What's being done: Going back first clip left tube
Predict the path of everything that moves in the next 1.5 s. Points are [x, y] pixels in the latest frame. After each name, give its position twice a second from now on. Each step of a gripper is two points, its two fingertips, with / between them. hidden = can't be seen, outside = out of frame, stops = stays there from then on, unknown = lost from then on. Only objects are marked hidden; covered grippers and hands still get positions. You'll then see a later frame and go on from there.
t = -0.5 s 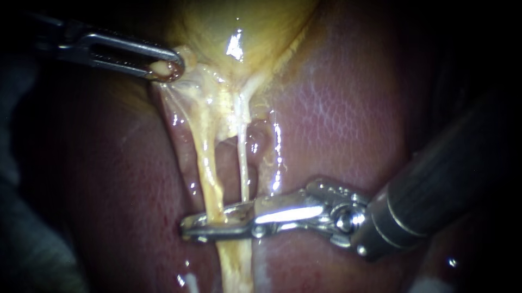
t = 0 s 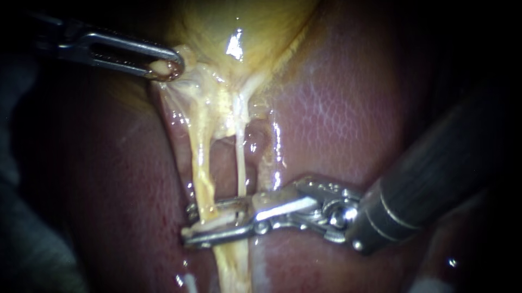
white surgical clip: [210, 225] [210, 219] [216, 222] [223, 226]
yellow gallbladder with two tubes: [229, 69] [230, 69] [234, 73] [239, 77]
left gripper: [182, 67]/[176, 76] [182, 67]/[176, 76] [192, 73]/[186, 82] [202, 80]/[196, 88]
right gripper: [187, 211]/[184, 243] [214, 187]/[211, 231] [255, 167]/[252, 215] [295, 147]/[292, 199]

